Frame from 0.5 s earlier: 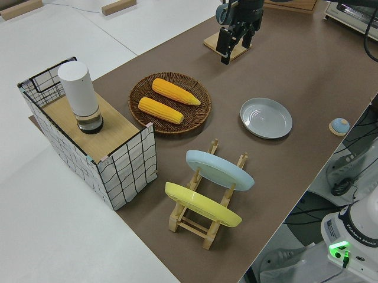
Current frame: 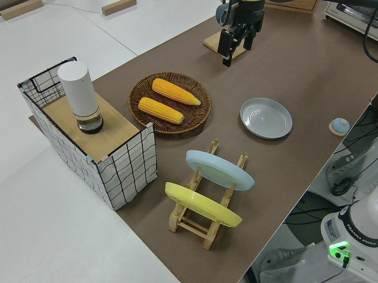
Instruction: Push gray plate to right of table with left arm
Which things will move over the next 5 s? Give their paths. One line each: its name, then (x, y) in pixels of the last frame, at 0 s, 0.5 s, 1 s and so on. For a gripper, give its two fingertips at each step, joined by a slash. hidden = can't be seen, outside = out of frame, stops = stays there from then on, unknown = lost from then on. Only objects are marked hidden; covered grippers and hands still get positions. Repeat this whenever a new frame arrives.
gray plate: (266, 118) (266, 118) (266, 118) (266, 118) (266, 118) (266, 118) (266, 118) (266, 118) (267, 116) (279, 97) (288, 82)
black robot gripper: (227, 65)/(247, 49) (230, 73)/(249, 57) (233, 82)/(252, 66) (237, 102)/(255, 85) (242, 122)/(259, 105) (246, 135)/(261, 120) (249, 134)/(257, 125) (251, 133)/(255, 128) (253, 130)/(256, 127) (268, 112)/(270, 109) (279, 96)/(282, 93)

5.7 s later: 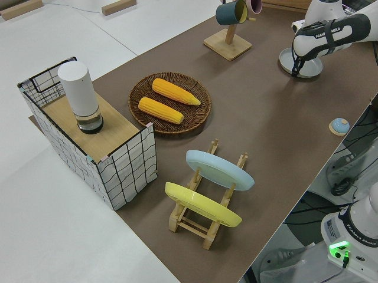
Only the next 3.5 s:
black robot gripper: (295, 75)/(297, 72) (297, 73)/(300, 70) (294, 72)/(299, 65) (290, 72)/(299, 60) (282, 67)/(292, 52) (268, 61)/(280, 45) (250, 54)/(264, 39) (236, 50)/(252, 34)

